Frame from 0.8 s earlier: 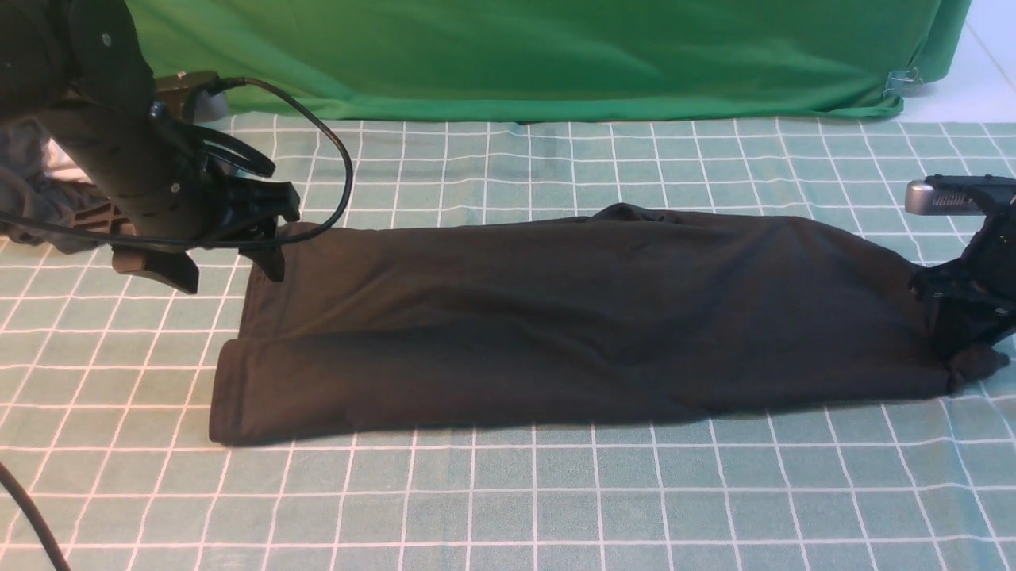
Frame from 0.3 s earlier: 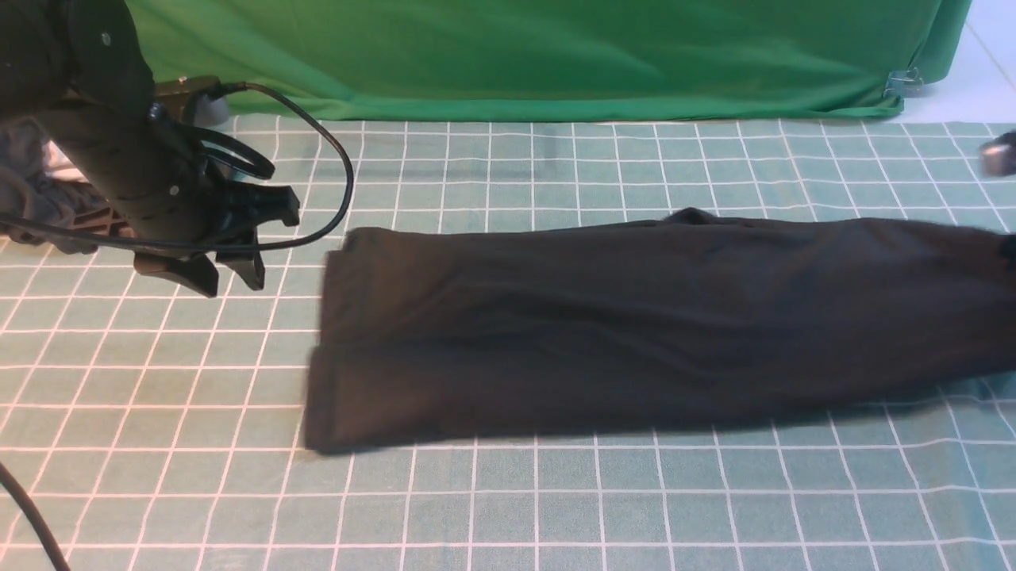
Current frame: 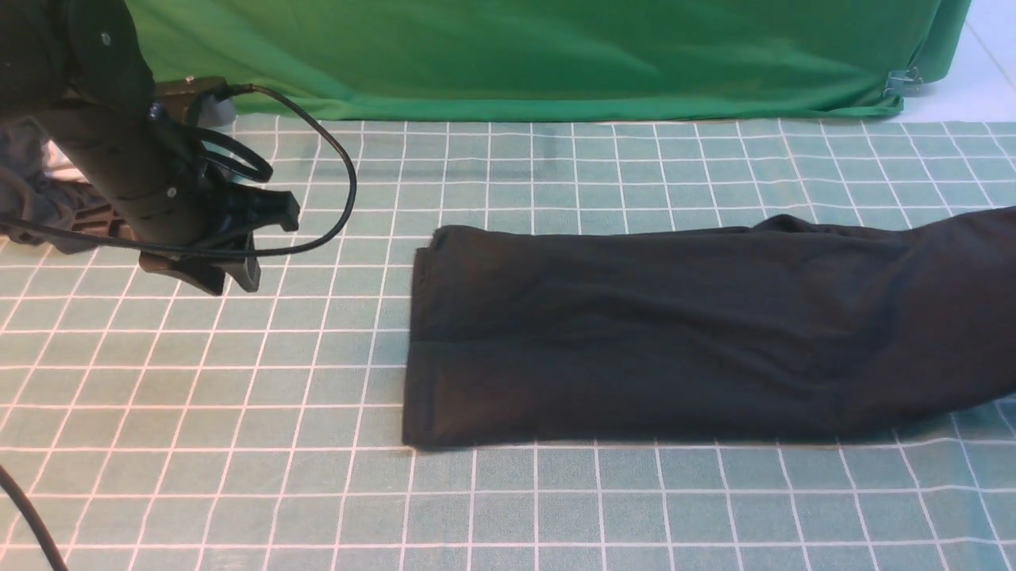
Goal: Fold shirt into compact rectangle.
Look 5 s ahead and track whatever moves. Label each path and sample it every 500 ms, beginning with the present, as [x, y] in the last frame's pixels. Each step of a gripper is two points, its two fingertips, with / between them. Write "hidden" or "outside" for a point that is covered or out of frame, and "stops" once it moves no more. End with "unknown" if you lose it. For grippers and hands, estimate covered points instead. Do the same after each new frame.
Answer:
dark gray shirt: [746, 330] [679, 327] [597, 325] [586, 333] stops
robot's left gripper: [225, 282]/[247, 280] [242, 266]/[247, 265] [245, 254]/[250, 253] [246, 253]/[251, 253] [251, 253]/[258, 252] [252, 273]/[259, 272] [293, 265]/[300, 264] [308, 247]/[315, 245] [316, 230]/[324, 228] stops
robot's right gripper: outside [842, 174]/[852, 173] [489, 231]/[497, 228] [418, 266]/[460, 249] [560, 255]/[562, 254] [601, 392]/[603, 391] [874, 153]/[877, 151] outside outside outside outside

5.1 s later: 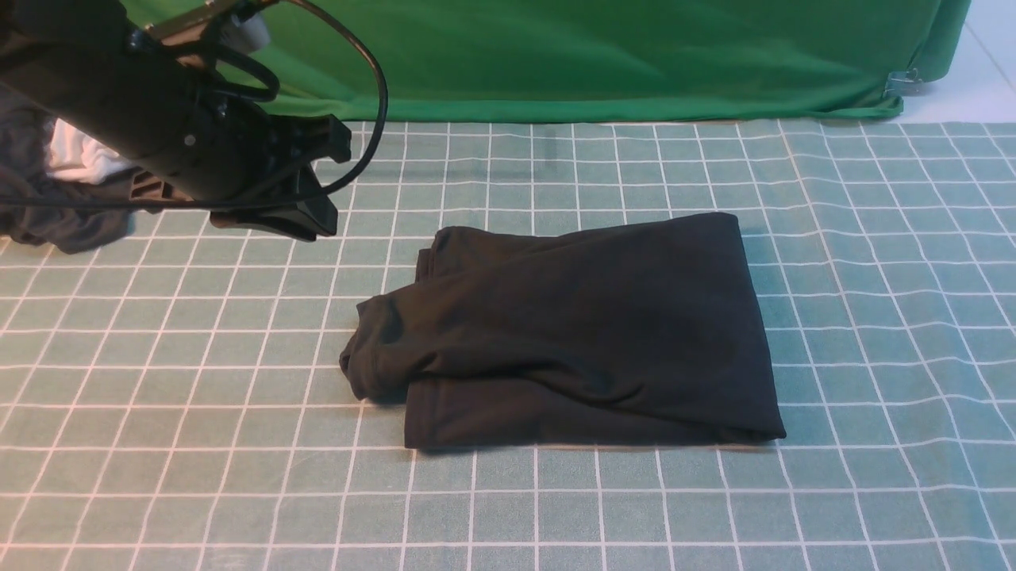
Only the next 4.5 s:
robot's left gripper: [317, 225]/[326, 223] [316, 225]/[326, 223] [319, 215]/[328, 213] [196, 146]/[209, 146] [97, 349]/[107, 353] outside outside [79, 481]/[98, 483] stops

